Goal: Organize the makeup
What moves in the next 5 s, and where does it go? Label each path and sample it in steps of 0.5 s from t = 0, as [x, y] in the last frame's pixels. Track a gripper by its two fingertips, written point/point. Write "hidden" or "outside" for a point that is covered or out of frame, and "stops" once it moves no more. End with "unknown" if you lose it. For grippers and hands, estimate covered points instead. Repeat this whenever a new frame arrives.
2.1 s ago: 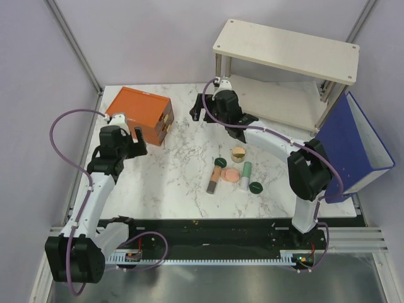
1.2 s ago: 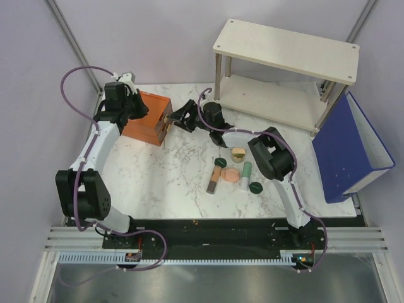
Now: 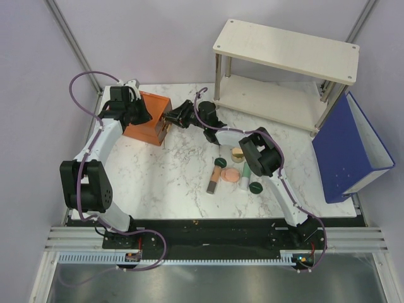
clear drawer with gold knob: [153, 113] [152, 113] [153, 113] [153, 113] [153, 113] [153, 113] [153, 113] [160, 115] [174, 121] stops
robot's right gripper: [165, 116]/[167, 119] [166, 117]/[166, 117] [181, 131]/[181, 131] [170, 118]/[176, 123] [167, 116]/[172, 122] [164, 115]/[168, 119] [164, 116]/[166, 118] [173, 118]/[175, 120] [188, 125]/[190, 127] [192, 126]/[199, 128] [216, 132]/[231, 132]

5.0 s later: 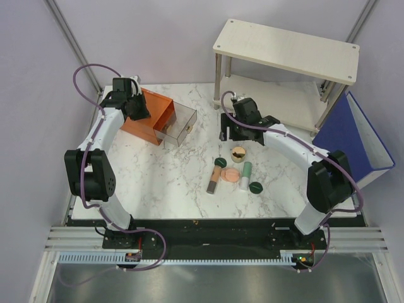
green tube with white cap: [246, 176] [246, 176] [246, 170] [246, 164] [213, 134] [177, 112] [170, 120] [165, 117] [166, 118] [174, 125] [180, 129]
robot's right gripper: [221, 137]/[237, 137] [241, 166]/[256, 165] [246, 168]/[246, 168] [245, 158]/[249, 158] [200, 107]/[204, 107] [174, 103]/[177, 104] [171, 111]/[177, 113] [177, 106]/[185, 107] [204, 141]/[215, 143] [211, 166]/[223, 167] [212, 173]/[217, 174]

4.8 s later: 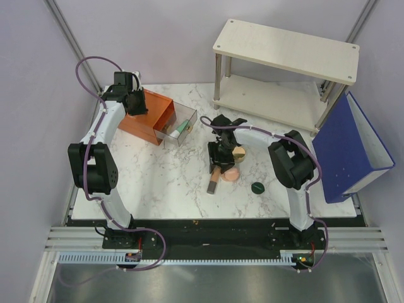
clear drawer with gold knob: [176, 122] [176, 122] [176, 122] [176, 122] [176, 122] [176, 122] [176, 122] [167, 118] [157, 114] stops
green tube with white cap: [179, 129] [180, 129] [181, 129] [181, 129] [181, 129] [181, 129] [181, 129] [171, 126] [163, 123] stops
tan foundation tube with dark cap: [214, 180] [211, 172] [192, 133] [176, 121] [167, 123] [164, 124] [164, 124] [160, 125] hidden hidden hidden
robot's right gripper: [211, 172]/[221, 173] [211, 170]/[216, 170] [189, 125]/[194, 127] [176, 108]/[180, 110] [169, 109]/[178, 114] [187, 101]/[187, 101] [198, 130]/[198, 130] [184, 128]/[184, 128] [166, 123]/[166, 123] [171, 135]/[174, 138] [170, 131]/[174, 139]

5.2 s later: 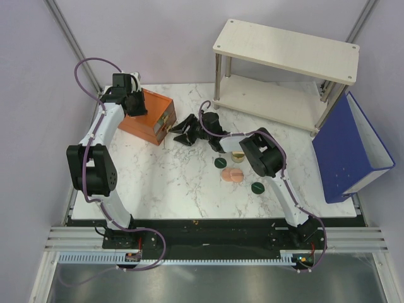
clear drawer with gold knob: [155, 124] [155, 124] [155, 124] [157, 124] [169, 129] [179, 133] stops
robot's right gripper: [170, 131]/[174, 139] [168, 127]/[171, 134] [168, 127]/[169, 131] [170, 128]/[172, 131] [187, 134]/[188, 135] [195, 136]/[197, 138] [211, 125]/[222, 127] [229, 152]/[245, 150] [233, 160]/[245, 158] [230, 155]/[242, 153] [200, 121]/[212, 120]

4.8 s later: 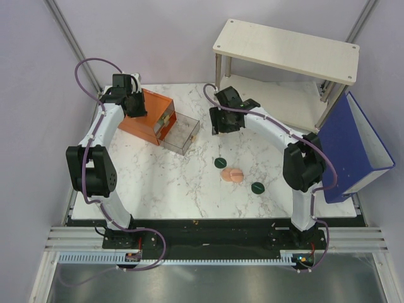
dark green round puff: [220, 163] [220, 163] [220, 163] [220, 163] [220, 163] [220, 163] [220, 163] [217, 161] [199, 135] [190, 130] [187, 130]
robot's right gripper: [214, 133]/[226, 132] [183, 125]/[194, 123] [175, 136]/[186, 135] [173, 135]/[184, 134] [174, 134]/[187, 132] [202, 132]/[217, 129] [215, 156]/[226, 153] [219, 159]/[219, 159] [206, 138]/[206, 138] [184, 123]/[186, 122] [183, 126]/[193, 124]

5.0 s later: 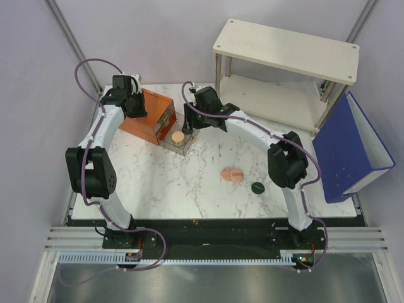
dark green round puff: [258, 188] [258, 188] [257, 188] [257, 188] [245, 166] [220, 134] [182, 123] [162, 137] stops
robot's right gripper: [185, 126]/[195, 125] [231, 157]/[241, 155] [254, 189]/[264, 188] [254, 193]/[263, 192] [255, 187]/[255, 187] [223, 137]/[223, 137] [179, 124]/[181, 124] [182, 130]/[191, 131] [214, 141]/[223, 140] [230, 171]/[238, 169] [231, 176]/[231, 176]

